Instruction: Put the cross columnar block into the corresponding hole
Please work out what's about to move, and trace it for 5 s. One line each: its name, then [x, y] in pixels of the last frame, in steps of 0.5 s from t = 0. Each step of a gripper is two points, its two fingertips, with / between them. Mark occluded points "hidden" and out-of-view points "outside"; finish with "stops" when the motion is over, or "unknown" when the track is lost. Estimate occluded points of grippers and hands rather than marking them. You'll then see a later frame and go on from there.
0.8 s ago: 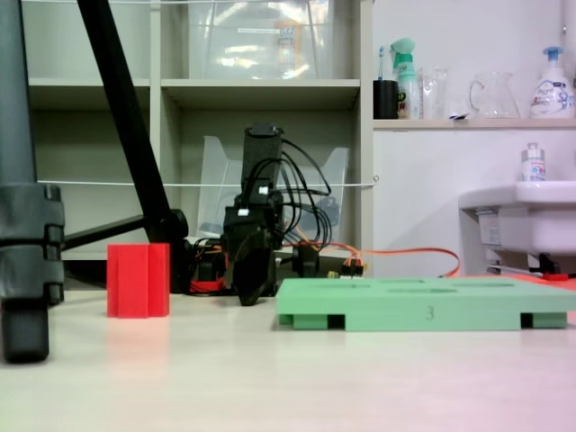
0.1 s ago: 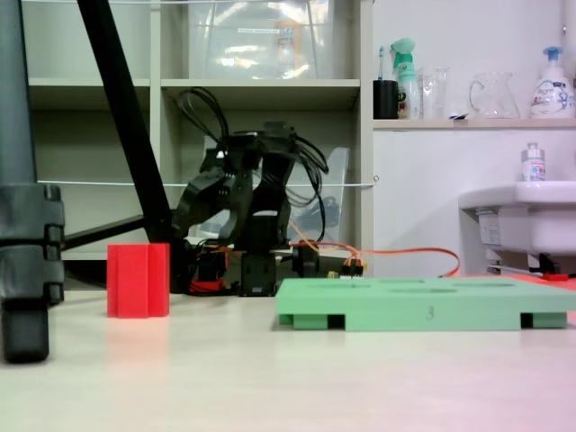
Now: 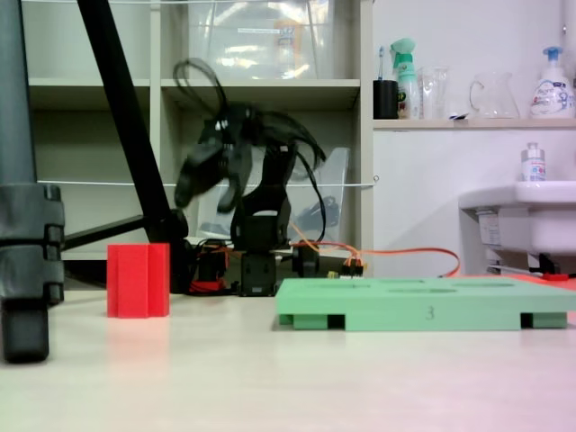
red cross-shaped block: [138, 280] [138, 280] [138, 280] [138, 280] [138, 280] [145, 278] [255, 235] [332, 219] [340, 238] [337, 245] [337, 245]
black robot gripper: [180, 205]/[222, 212] [140, 215]/[200, 227] [104, 224]/[182, 241] [100, 236]/[175, 254] [100, 250]/[174, 269] [108, 253]/[182, 269] [219, 216]/[292, 220] [297, 202]/[368, 201] [305, 218]/[376, 220] [302, 224]/[372, 229] [303, 225]/[373, 229]

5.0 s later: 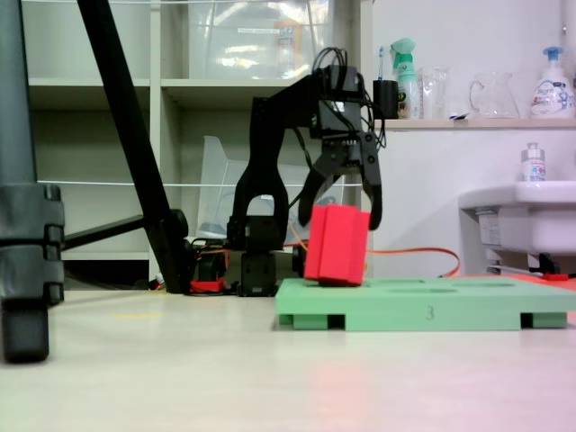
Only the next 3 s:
red cross-shaped block: [337, 245] [342, 251] [344, 271] [339, 276] stops
black robot gripper: [302, 225]/[373, 229] [308, 232]/[378, 237] [309, 250]/[379, 257] [294, 229]/[368, 236] [273, 198]/[322, 202] [253, 224]/[260, 224] [251, 303]/[256, 303]

